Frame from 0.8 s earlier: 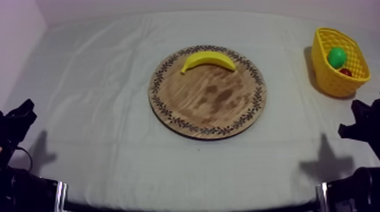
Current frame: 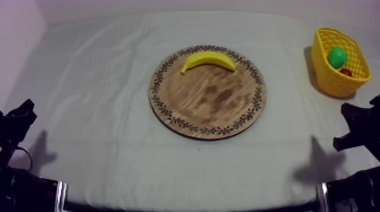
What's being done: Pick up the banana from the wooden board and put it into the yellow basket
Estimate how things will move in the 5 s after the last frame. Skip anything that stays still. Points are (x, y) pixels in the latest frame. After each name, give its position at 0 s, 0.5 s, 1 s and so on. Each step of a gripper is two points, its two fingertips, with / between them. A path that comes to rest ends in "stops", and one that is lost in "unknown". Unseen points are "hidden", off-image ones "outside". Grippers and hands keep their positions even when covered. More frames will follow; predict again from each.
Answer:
yellow banana: (208, 60) (208, 60) (208, 60) (208, 60) (208, 60) (208, 60) (208, 60) (208, 60) (208, 60) (233, 51) (275, 35)
robot's right gripper: (349, 113)/(349, 113) (368, 61)/(372, 58) outside outside outside (239, 34)/(251, 3) (227, 40)/(239, 8) (212, 56)/(224, 29) (214, 70)/(222, 48) (215, 59)/(220, 47) (257, 38)/(263, 26)

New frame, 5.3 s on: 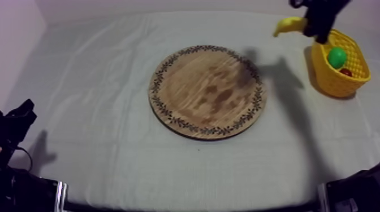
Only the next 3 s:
yellow banana: (300, 26) (356, 45) (343, 46) (338, 64) stops
robot's right gripper: (309, 36)/(315, 23) (362, 51)/(369, 42) (348, 51)/(356, 45) (345, 48)/(356, 41) (351, 37)/(351, 36) (336, 55)/(336, 55) (342, 100)/(343, 99)

